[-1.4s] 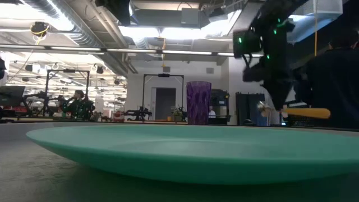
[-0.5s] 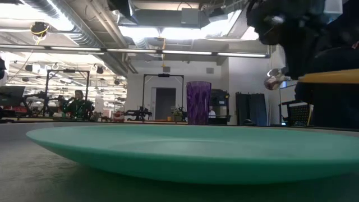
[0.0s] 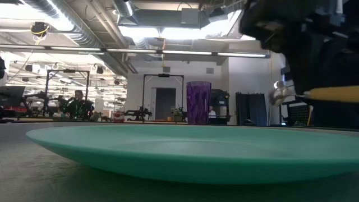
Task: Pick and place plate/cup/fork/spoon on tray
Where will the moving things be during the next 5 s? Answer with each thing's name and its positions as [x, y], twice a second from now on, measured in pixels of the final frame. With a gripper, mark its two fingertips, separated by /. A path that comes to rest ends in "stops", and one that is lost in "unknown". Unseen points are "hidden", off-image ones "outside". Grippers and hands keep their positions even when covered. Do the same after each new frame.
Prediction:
spoon with yellow handle: [319, 95] [322, 110] [325, 125] [323, 135] [316, 137] stops
robot's right gripper: [301, 98]/[301, 98] [307, 118]/[307, 118] [330, 141]/[330, 141] [323, 149]/[327, 147] [319, 150]/[330, 147] [322, 89]/[332, 86] outside outside outside outside outside

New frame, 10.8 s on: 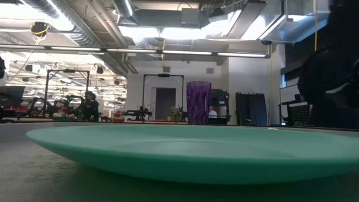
robot's right gripper: outside [357, 151]/[357, 151] [323, 139]/[323, 139] [311, 108]/[311, 107] [339, 90]/[340, 90] [344, 126]/[350, 123] [340, 145]/[346, 142] [332, 131]/[337, 128] [347, 151]/[355, 149] [347, 152]/[350, 152] [323, 141]/[325, 141]

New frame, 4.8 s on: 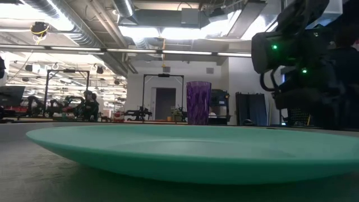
fork with orange handle: hidden [326, 119] [321, 92] [328, 112] [331, 132] hidden hidden hidden hidden hidden hidden
robot's left gripper: outside outside outside outside outside outside outside outside outside [181, 16]/[181, 15] [196, 42]/[196, 43]
robot's right gripper: [333, 146]/[335, 145] [314, 125]/[316, 124] [306, 99]/[310, 99] [315, 119]/[319, 119] [320, 141]/[325, 141] [326, 154]/[332, 154] [326, 153]/[338, 152] [322, 105]/[331, 103] [251, 29]/[258, 31] outside/[254, 1] outside

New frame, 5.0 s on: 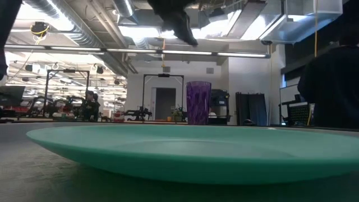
purple translucent cup: [199, 105] [199, 105] [197, 105] [195, 105] [193, 105] [188, 83] [179, 58] [154, 23] [119, 15] [102, 44] [96, 64]
robot's left gripper: [196, 42]/[196, 43] [199, 77]/[198, 78] [197, 78]/[196, 79] [196, 80]/[195, 82] [196, 88]/[195, 90] [198, 79]/[198, 79] [180, 38]/[180, 38] outside outside [99, 4]/[99, 3] [96, 39]/[96, 39]

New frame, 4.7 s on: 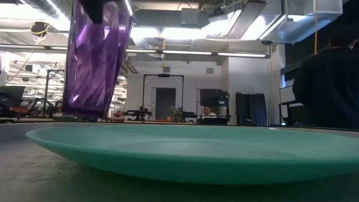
purple translucent cup: [96, 56] [96, 70] [95, 81] [92, 80] stops
robot's left gripper: [96, 19]/[96, 19] [96, 39]/[95, 39] [85, 48]/[82, 46] [91, 35]/[88, 33] [90, 38]/[87, 36] [87, 37]/[84, 34] [96, 12]/[94, 9] outside outside outside outside
robot's right gripper: outside outside outside outside outside outside outside outside [274, 2]/[273, 4] [307, 33]/[307, 34] outside

